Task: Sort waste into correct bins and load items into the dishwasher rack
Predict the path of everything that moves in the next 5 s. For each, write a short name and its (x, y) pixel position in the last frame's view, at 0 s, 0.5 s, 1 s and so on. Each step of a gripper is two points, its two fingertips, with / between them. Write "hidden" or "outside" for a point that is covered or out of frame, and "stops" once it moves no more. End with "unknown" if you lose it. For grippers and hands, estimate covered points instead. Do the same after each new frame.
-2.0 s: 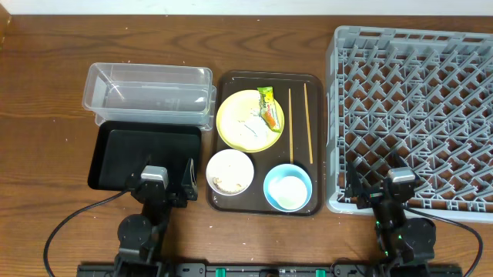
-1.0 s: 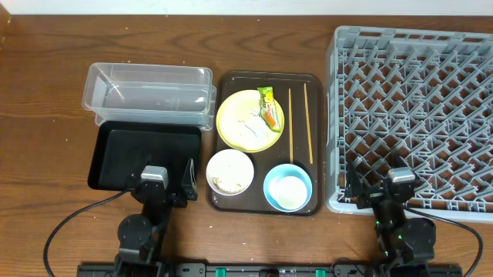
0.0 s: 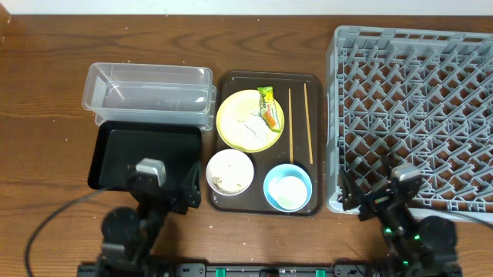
white cup: (290, 192) (290, 192) (290, 192) (292, 195) (270, 157) (260, 138) (272, 145) (322, 159) (371, 174) (405, 186) (402, 186)
robot's left gripper: (159, 157)/(198, 163) (188, 137)/(222, 139) (255, 180)/(274, 189) (275, 191)/(276, 192) (240, 141)/(241, 141) (244, 140)/(244, 140) (244, 143)/(244, 143) (243, 143)/(246, 144) (215, 148)/(236, 147) (209, 148)/(231, 147) (209, 149)/(231, 148)
robot's right gripper: (341, 169)/(380, 158) (333, 143)/(369, 138) (332, 136)/(367, 137) (335, 138)/(369, 142) (320, 140)/(348, 131) (259, 166)/(269, 132) (260, 164)/(264, 126) (270, 155)/(270, 132) (360, 150)/(379, 154) (404, 181)/(427, 193) (396, 166)/(433, 184)

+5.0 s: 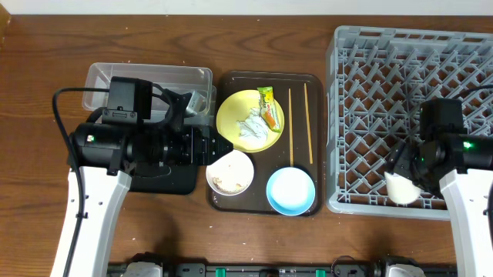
pale pink bowl: (230, 172) (230, 172) (230, 172) (216, 163) (194, 150) (180, 144) (175, 142) (182, 152) (223, 162) (237, 174) (238, 171)
rice leftovers: (230, 176) (230, 176) (230, 176) (214, 170) (188, 159) (170, 159) (164, 165) stops
robot's left gripper: (209, 149)/(231, 148) (215, 153)/(242, 157) (243, 164)/(258, 165) (250, 169)/(251, 169) (209, 141)/(209, 140) (168, 130)/(168, 130) (168, 131)/(168, 130) (178, 141)/(178, 140) (238, 160)/(239, 160) (239, 161)/(262, 163) (252, 106)/(275, 110)
robot's right gripper: (396, 166)/(433, 184) (368, 130)/(403, 135) (359, 142)/(390, 145) stops

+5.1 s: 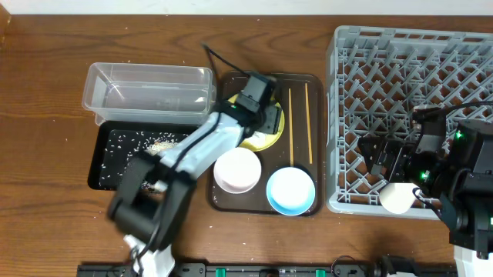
green snack wrapper: hidden hidden (252, 99) (175, 94) (174, 96) stops
crumpled white napkin: (253, 127) (256, 128) (256, 128) (256, 128) hidden hidden (210, 96) (195, 98) stops
robot's left gripper: (253, 113)/(275, 118) (263, 114)/(269, 116) (238, 98)/(239, 98) (167, 88)/(188, 84) (244, 117)/(264, 124) (249, 133)/(250, 133) (178, 77)/(190, 76) (173, 102)/(205, 100) (158, 104)/(201, 107) (130, 132)/(174, 131) (136, 157)/(176, 156)

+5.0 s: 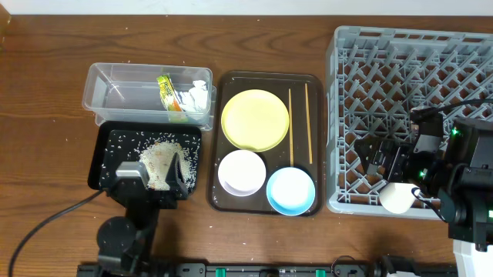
blue bowl: (290, 191) (290, 191) (290, 191) (290, 191) (290, 191) (289, 191) (318, 170) (395, 114) (437, 94) (428, 105) hidden
robot's left gripper: (135, 156)/(175, 155) (153, 159)/(190, 160) stops
robot's right gripper: (356, 143)/(392, 148) (356, 143)/(392, 148) (355, 143)/(392, 148) (340, 146)/(368, 146) (284, 184)/(308, 171) (299, 188)/(303, 186) (335, 157)/(335, 157) (433, 124)/(433, 124) (460, 109)/(460, 109) (426, 116)/(433, 117) (355, 119)/(381, 118)

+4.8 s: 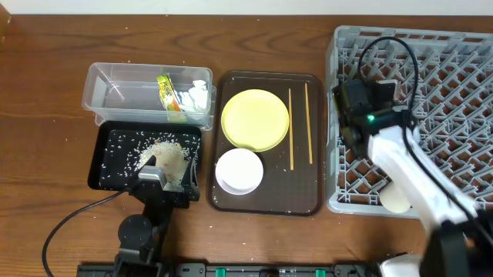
pale pink bowl: (239, 172) (239, 172) (265, 149) (359, 116) (481, 104) (455, 110) hidden (419, 128) stops
yellow plate: (255, 120) (255, 120) (255, 120) (255, 120) (255, 120) (255, 120) (255, 120) (255, 120) (255, 120) (249, 135) (338, 68)
robot's right gripper: (389, 121)/(413, 121) (268, 155)/(289, 148) (265, 174)/(265, 174) (394, 97)/(394, 97) outside (469, 115)/(469, 115) (430, 115)/(463, 115) (317, 121)/(349, 116) (260, 139)/(279, 142) (275, 146)/(275, 146) (375, 79)/(375, 79)

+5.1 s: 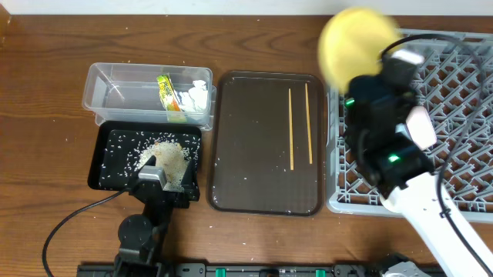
yellow plate: (360, 51) (438, 44) (429, 56) (418, 66) stops
wooden chopstick: (290, 129) (290, 129) (290, 129) (290, 129) (290, 129) (293, 129) (312, 124) (331, 119) (343, 115) stops
wooden chopstick: (308, 123) (308, 123) (308, 123) hidden (308, 123) (308, 123) (308, 123) (308, 123) (308, 123) (306, 120) (302, 105)
robot's right gripper: (410, 67)/(410, 67) (477, 65)/(477, 65) (433, 56)/(450, 61) (317, 69)/(343, 60) (279, 135)/(299, 131) (292, 138)/(294, 137) (315, 109)/(315, 109) (340, 114)/(357, 115) (297, 118)/(314, 116) (304, 131)/(305, 131) (306, 112)/(306, 112)

